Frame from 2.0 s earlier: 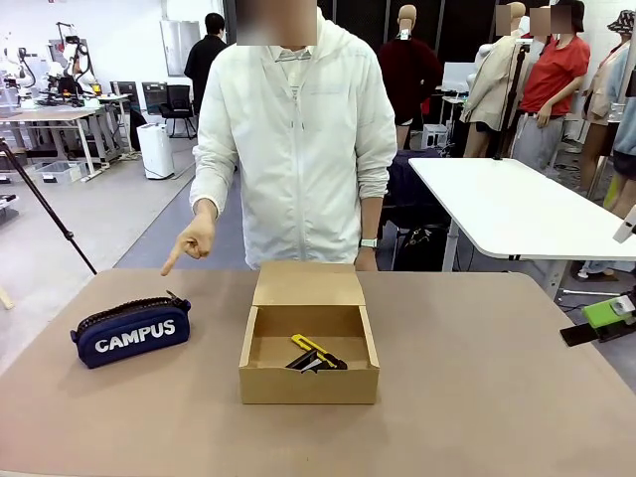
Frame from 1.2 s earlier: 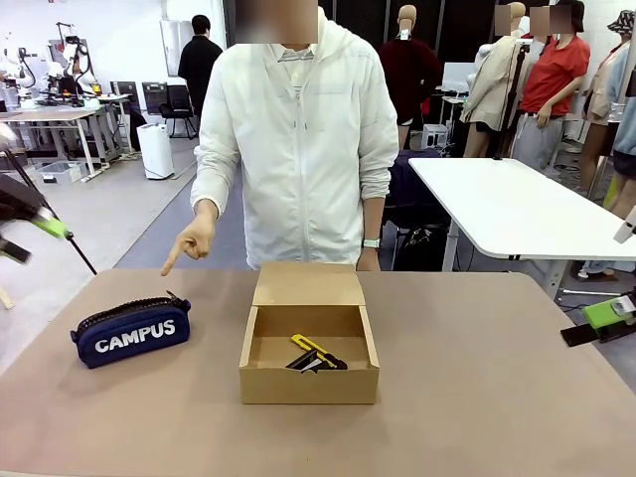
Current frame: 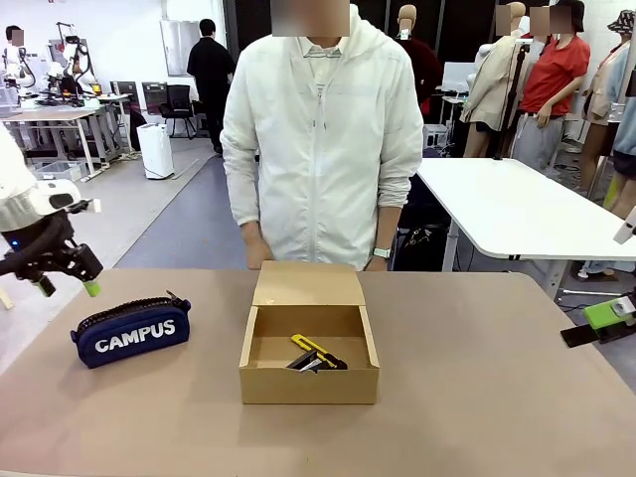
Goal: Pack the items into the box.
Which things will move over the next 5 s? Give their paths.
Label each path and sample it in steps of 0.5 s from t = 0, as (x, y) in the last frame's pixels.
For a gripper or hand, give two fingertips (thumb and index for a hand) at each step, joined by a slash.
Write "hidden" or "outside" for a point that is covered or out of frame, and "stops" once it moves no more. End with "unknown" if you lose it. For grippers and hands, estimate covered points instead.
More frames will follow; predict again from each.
navy CAMPUS pencil case: (132, 332) (132, 332) (132, 332) (132, 332) (132, 333) (132, 333) (133, 332) (133, 332) (128, 320) (93, 292) (89, 279)
hand on the left: (271, 270)/(262, 281) (271, 271)/(264, 284) (273, 271)/(268, 284) (268, 273)/(261, 285) (261, 274)/(254, 285) stops
hand on the right: (362, 276)/(369, 288) (375, 277)/(382, 289) (379, 277)/(386, 289) (375, 278)/(382, 290) (370, 278)/(377, 290) (368, 277)/(375, 289) (367, 277)/(374, 289) stops
robot's left gripper: (95, 295)/(56, 293) (109, 317)/(105, 294) (115, 311)/(124, 283) (113, 319)/(120, 292) (126, 333)/(132, 309) (128, 342)/(135, 320) (129, 340)/(133, 328) (132, 333)/(132, 332) (127, 320)/(127, 319) (71, 269)/(72, 268) (75, 276)/(77, 275)

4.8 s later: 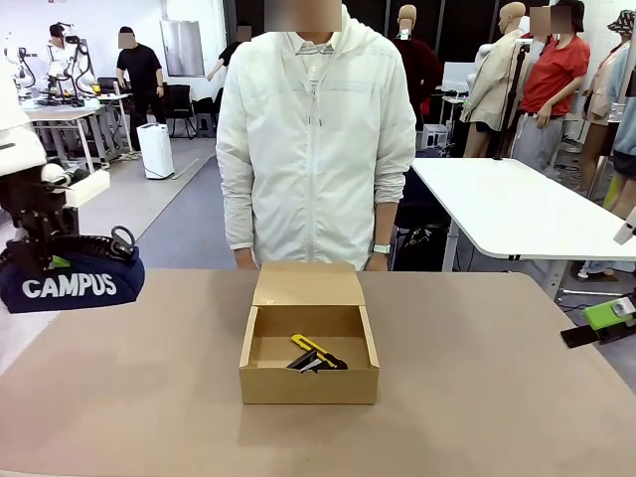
navy CAMPUS pencil case: (72, 275) (115, 284) (212, 287) (300, 292) (302, 313) (304, 335) (306, 343) stops
robot's left gripper: (69, 274)/(71, 272) (99, 284)/(100, 282) (257, 302)/(257, 301) (297, 288)/(297, 287) (297, 306)/(297, 305) (302, 336)/(302, 335) (303, 348)/(304, 343) (306, 337)/(311, 323) (303, 263)/(302, 251) (168, 215)/(168, 221) (56, 313)/(48, 329)

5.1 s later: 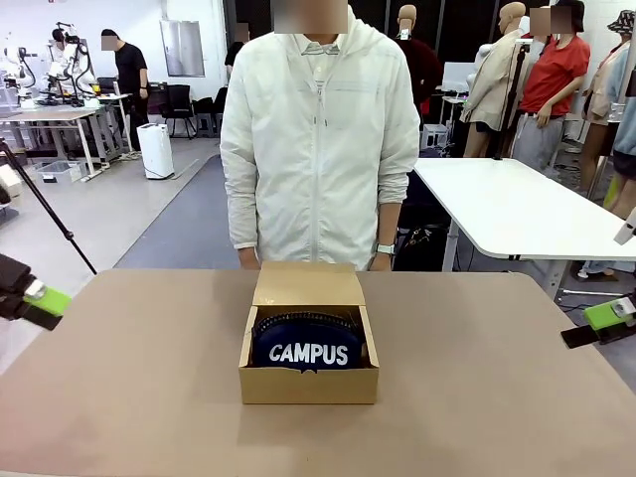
hand on the left: (260, 275)/(253, 286) (270, 235)/(263, 245) (279, 143)/(267, 139) (278, 146)/(260, 132) (291, 277)/(276, 293) (293, 268)/(280, 283) (294, 243)/(287, 254) (288, 239)/(284, 249) (272, 263)/(266, 274) (262, 278)/(255, 289) (260, 278)/(253, 290)
hand on the right: (368, 275)/(375, 287) (365, 240)/(372, 251) (355, 151)/(367, 148) (333, 145)/(353, 136) (305, 274)/(323, 294) (306, 264)/(321, 284) (315, 235)/(320, 252) (339, 229)/(339, 244) (359, 256)/(364, 269) (372, 273)/(379, 284) (374, 273)/(381, 285)
robot's left gripper: (64, 309)/(57, 323) (80, 301)/(74, 311) (80, 300)/(74, 311) (80, 300)/(74, 311) (80, 300)/(74, 311) (139, 314)/(129, 335) (161, 293)/(156, 319) (162, 292)/(156, 319) (201, 276)/(198, 306) (242, 275)/(243, 301) (269, 273)/(267, 296)
robot's right gripper: (567, 343)/(589, 320) (567, 343)/(589, 320) (567, 343)/(589, 320) (567, 343)/(589, 320) (567, 343)/(589, 320) (487, 317)/(492, 294) (426, 321)/(416, 301) (427, 321)/(417, 300) (400, 298)/(392, 269) (364, 300)/(359, 268) (361, 302)/(357, 270)

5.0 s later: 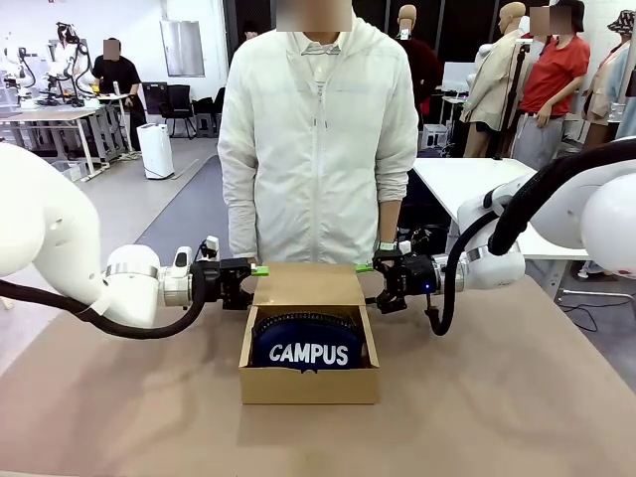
navy CAMPUS pencil case: (307, 343) (307, 343) (307, 343) (307, 343) (307, 343) (308, 344) (309, 345) (314, 352) stops
cardboard box with hinged lid: (309, 338) (309, 338) (309, 335) (309, 327) (309, 322) (310, 316) (311, 314) (314, 325) (314, 340) (314, 341) (316, 356)
robot's left gripper: (269, 273)/(267, 296) (276, 274)/(274, 294) (275, 277)/(275, 289) (274, 269)/(275, 281) (271, 268)/(273, 278) (272, 271)/(273, 281) (283, 283)/(282, 287) (283, 298)/(283, 291) (280, 310)/(282, 298) (278, 310)/(280, 294) (268, 331)/(276, 306)
robot's right gripper: (361, 302)/(357, 270) (360, 304)/(357, 271) (356, 299)/(354, 277) (354, 293)/(353, 274) (358, 272)/(361, 258) (359, 275)/(361, 261) (350, 268)/(353, 265) (352, 272)/(355, 276) (346, 278)/(351, 288) (349, 289)/(359, 302) (352, 286)/(367, 304)

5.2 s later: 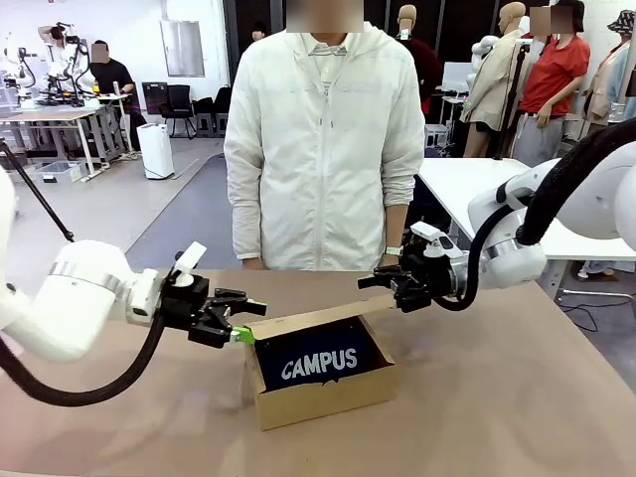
hand on the left: (265, 275)/(258, 288) (266, 275)/(258, 288) (267, 275)/(259, 288) (267, 275)/(259, 288) (267, 275)/(259, 288) (266, 275)/(259, 288) (268, 274)/(261, 287) (275, 270)/(268, 283) (280, 270)/(275, 287) (291, 322)/(283, 342) (294, 355)/(282, 375)
hand on the right: (380, 276)/(387, 288) (378, 276)/(385, 288) (378, 276)/(385, 288) (377, 276)/(384, 288) (376, 276)/(383, 288) (376, 276)/(383, 288) (377, 276)/(384, 288) (376, 271)/(382, 283) (352, 272)/(363, 288) (329, 321)/(344, 342) (321, 353)/(334, 374)
robot's left gripper: (260, 337)/(269, 310) (225, 335)/(231, 302) (244, 276)/(236, 246) (277, 331)/(274, 300) (282, 349)/(282, 321) (277, 339)/(278, 312) (244, 273)/(248, 273) (163, 226)/(180, 260) (150, 236)/(160, 276) stops
robot's right gripper: (358, 286)/(373, 303) (395, 284)/(410, 303) (362, 246)/(368, 258) (340, 285)/(346, 303) (337, 306)/(344, 329) (343, 299)/(352, 320) (383, 256)/(394, 249) (487, 277)/(506, 239) (516, 296)/(533, 257) stops

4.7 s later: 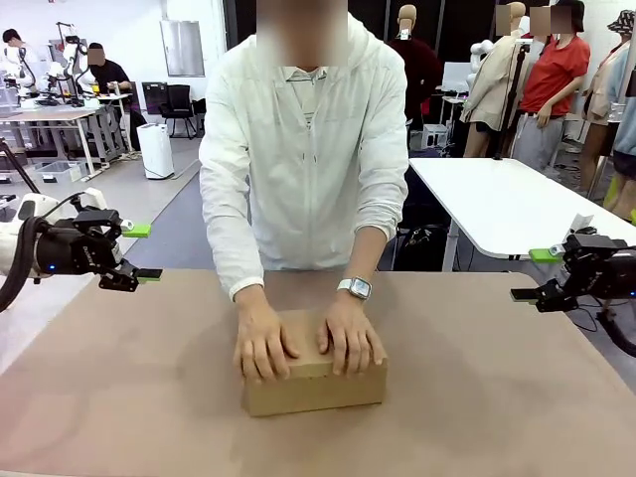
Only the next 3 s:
hand on the left: (298, 356)/(286, 377) (291, 355)/(280, 374) (283, 355)/(273, 372) (289, 340)/(275, 360) (294, 325)/(277, 349) outside outside
hand on the right: (323, 352)/(338, 374) (319, 354)/(331, 374) (316, 356)/(324, 374) (318, 341)/(328, 362) (321, 327)/(332, 351) (337, 307)/(347, 327) (356, 287)/(364, 301)

